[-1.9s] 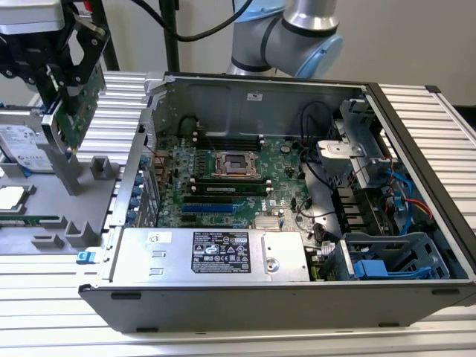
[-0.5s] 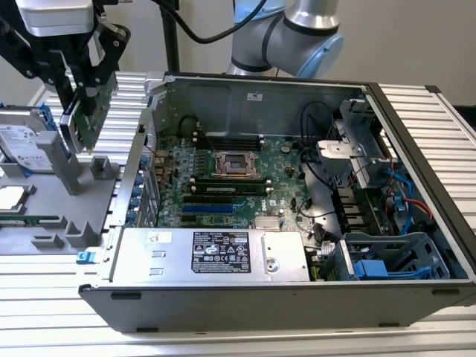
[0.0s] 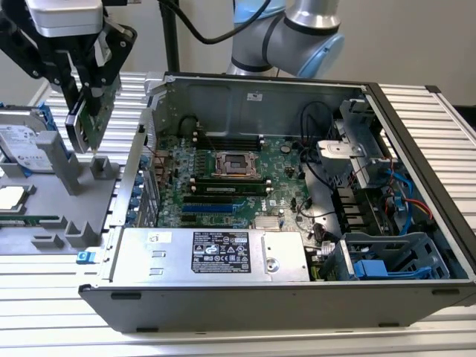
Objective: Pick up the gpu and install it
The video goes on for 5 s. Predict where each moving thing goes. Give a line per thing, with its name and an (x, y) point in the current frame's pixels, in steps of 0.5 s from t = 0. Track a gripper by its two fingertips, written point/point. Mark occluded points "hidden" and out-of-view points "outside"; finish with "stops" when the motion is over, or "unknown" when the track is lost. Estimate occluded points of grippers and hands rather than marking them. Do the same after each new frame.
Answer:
graphics card: (93, 112) (97, 113) (101, 113) (106, 113) (110, 114) (115, 114) (119, 114) (123, 114) (127, 114) (131, 114) (135, 114)
gripper: (94, 134)/(94, 134) (99, 134)/(99, 134) (103, 134)/(103, 134) (108, 134)/(108, 134) (113, 134)/(113, 134) (117, 134)/(117, 134) (121, 134)/(121, 134) (126, 134)/(126, 134) (130, 134)/(130, 134) (134, 134)/(134, 134) (138, 134)/(138, 134)

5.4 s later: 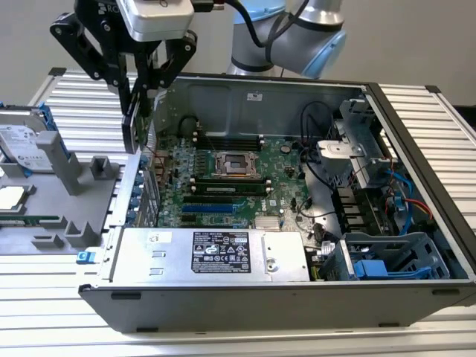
graphics card: (138, 114) (143, 114) (148, 114) (153, 114) (157, 114) (162, 114) (167, 114) (171, 114) stops
gripper: (142, 134)/(142, 134) (147, 133)/(147, 133) (152, 133)/(152, 133) (158, 133)/(158, 133) (163, 133)/(163, 133) (168, 133)/(168, 133) (173, 133)/(173, 133) (177, 133)/(177, 133) stops

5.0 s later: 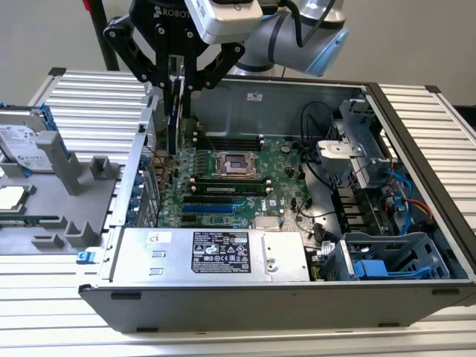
graphics card: (175, 114) (182, 114) (189, 114) (195, 114) (202, 114) (211, 114) (217, 114) (223, 114) (227, 115) (229, 115) (232, 116)
gripper: (180, 133)/(180, 133) (181, 133)/(181, 133) (188, 133)/(188, 133) (196, 133)/(196, 133) (203, 133)/(203, 133) (209, 133)/(209, 133) (216, 133)/(216, 133) (221, 133)/(221, 133) (225, 133)/(225, 133) (226, 133)/(226, 133) (230, 134)/(230, 134)

